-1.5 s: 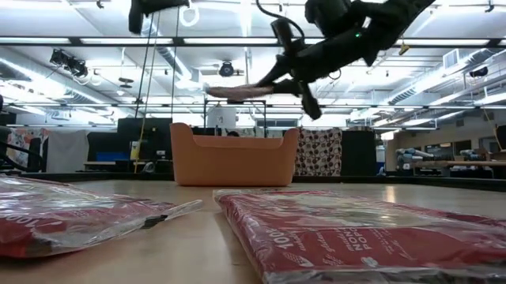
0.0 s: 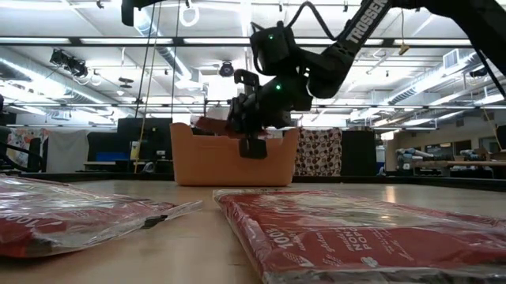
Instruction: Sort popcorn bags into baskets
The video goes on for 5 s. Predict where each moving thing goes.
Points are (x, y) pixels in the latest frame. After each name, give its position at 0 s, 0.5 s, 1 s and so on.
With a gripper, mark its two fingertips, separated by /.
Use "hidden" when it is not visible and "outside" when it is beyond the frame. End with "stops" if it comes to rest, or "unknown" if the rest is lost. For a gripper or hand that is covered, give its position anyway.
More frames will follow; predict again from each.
red popcorn bag: (225, 128) (225, 132) (224, 136) (224, 139) hidden hidden hidden hidden hidden hidden hidden
red popcorn bag: hidden hidden hidden hidden hidden hidden hidden hidden hidden (116, 189) (190, 189)
red popcorn bag: (70, 216) (70, 216) (70, 216) (70, 216) (70, 216) (70, 216) (70, 216) (70, 216) (81, 221) (91, 225) (91, 225)
robot's left gripper: outside outside (180, 0)/outside outside (168, 2)/outside (72, 55)/(70, 30) (19, 111)/(13, 93) outside (153, 177)/(152, 180) (79, 175)/(66, 173) (128, 189)/(123, 189)
robot's right gripper: (228, 125)/(228, 128) (227, 123)/(227, 128) (219, 124)/(220, 141) (212, 117)/(216, 133) (219, 105)/(227, 117) (206, 84)/(210, 100) (209, 101)/(216, 118) (224, 83)/(231, 99) (231, 55)/(237, 70) (235, 63)/(241, 78) (235, 66)/(241, 79)

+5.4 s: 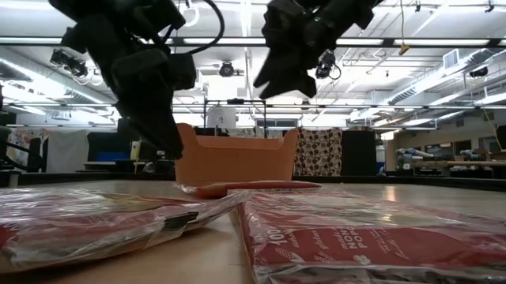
red popcorn bag: (250, 189) (250, 189) (250, 189) (250, 189) (251, 188) (252, 162) (234, 80) hidden hidden hidden hidden
robot's left gripper: (181, 157)/(183, 151) (197, 151)/(201, 145) (202, 140)/(207, 127) (194, 146)/(199, 134) (174, 132)/(176, 116) (177, 64)/(175, 45) (182, 19)/(181, 1) (179, 18)/outside (142, 58)/(143, 40) (129, 57)/(122, 36) (78, 82)/(65, 56)
robot's right gripper: (255, 87)/(261, 99) (277, 105)/(269, 110) (270, 144)/(256, 138) (269, 186)/(256, 175) (269, 196)/(262, 190) (257, 154)/(257, 154) (234, 81)/(234, 80) (242, 127)/(242, 123) (227, 81)/(230, 81) (234, 33)/(234, 51) (394, 48)/(382, 74)

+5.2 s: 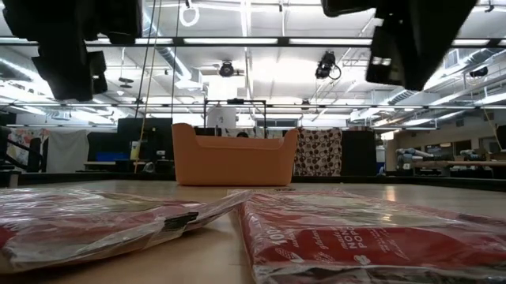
red popcorn bag: (364, 238) (364, 238) (364, 238) (365, 238) (334, 204) (249, 131) (237, 114) hidden hidden hidden hidden
robot's left gripper: (86, 99)/(78, 72) (132, 121)/(132, 87) (165, 121)/(170, 94) (126, 107)/(118, 72) (135, 55)/(128, 9) outside (174, 18)/outside (191, 28)/outside (141, 45)/(135, 9) (63, 68)/(48, 29) outside
robot's right gripper: (428, 55)/(414, 86) (423, 151)/(434, 178) (396, 190)/(414, 214) (377, 219)/(392, 233) (363, 194)/(364, 194) (269, 105)/(269, 105) (256, 94)/(256, 94) (255, 122)/(258, 127) (244, 82)/(248, 90) (250, 58)/(254, 73) outside

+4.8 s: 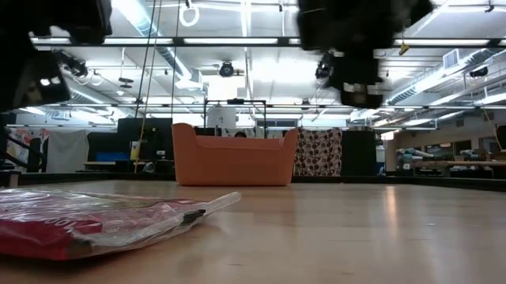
red popcorn bag: hidden hidden hidden (336, 196) (305, 194) (266, 191) (252, 190) (249, 182) (248, 167) (249, 147) (251, 128)
robot's left gripper: (1, 109)/outside outside outside (3, 125)/outside (119, 121)/(122, 101) (172, 163)/(182, 152) (174, 196)/(183, 190) (178, 197)/(187, 191) (173, 198)/(181, 190) (165, 95)/(164, 73) (167, 50)/(163, 23)
robot's right gripper: (323, 52)/(327, 85) outside outside (384, 160)/(391, 173) (296, 106)/(304, 122) (316, 147)/(331, 163) (309, 166)/(333, 188) (265, 167)/(288, 193) (270, 171)/(278, 182) (263, 136)/(265, 138) (265, 108)/(266, 110)

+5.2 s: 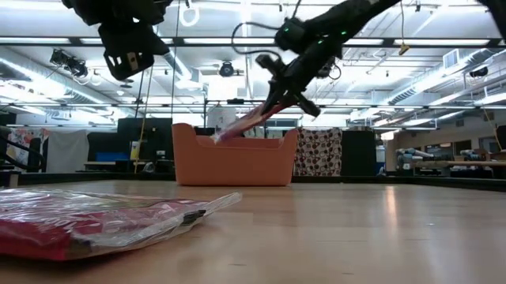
red popcorn bag: (251, 120) (243, 144) (241, 149) (241, 149) (241, 149) (241, 149) (241, 149) (241, 149) hidden hidden hidden
red popcorn bag: (89, 222) (89, 222) (89, 222) (89, 222) (89, 222) (125, 209) (183, 203) (183, 203) (186, 203) (195, 200) (207, 193)
robot's left gripper: (166, 52)/(162, 25) (146, 53)/(141, 25) (97, 75)/(86, 47) outside outside outside (44, 106)/(28, 77) (120, 136)/(106, 115) (137, 202)/(129, 199) stops
robot's right gripper: (260, 114)/(262, 116) (262, 119)/(273, 124) (246, 80)/(255, 90) (194, 21)/(200, 52) (210, 115)/(215, 140) (213, 227)/(213, 216) (266, 142)/(260, 138) (222, 107)/(219, 106) (231, 188)/(218, 167) (236, 219)/(225, 194) (233, 210)/(230, 203)

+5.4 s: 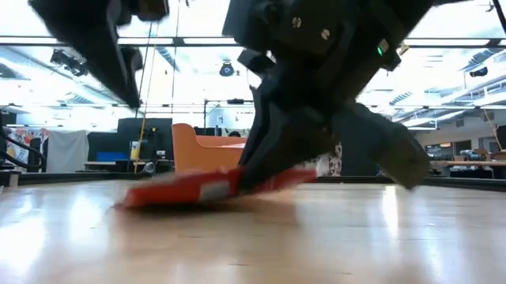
red popcorn bag: (217, 186) (230, 125) (232, 121) (234, 134) (235, 143) stops
robot's left gripper: (133, 112)/(119, 92) (111, 81)/(93, 58) (90, 76)/(65, 49) (97, 75)/(73, 50) (93, 74)/(70, 46) (49, 71)/(17, 27) outside outside (189, 148)/(193, 109) (172, 163)/(164, 150) (196, 163)/(189, 161)
robot's right gripper: (242, 184)/(240, 181) (238, 102)/(238, 100) (234, 107)/(234, 106) (240, 144)/(239, 139) (240, 137)/(240, 126) (255, 128)/(258, 122) (257, 124)/(263, 125) (229, 68)/(238, 82) (270, 69)/(276, 87) (302, 140)/(321, 166) (302, 174)/(327, 196)

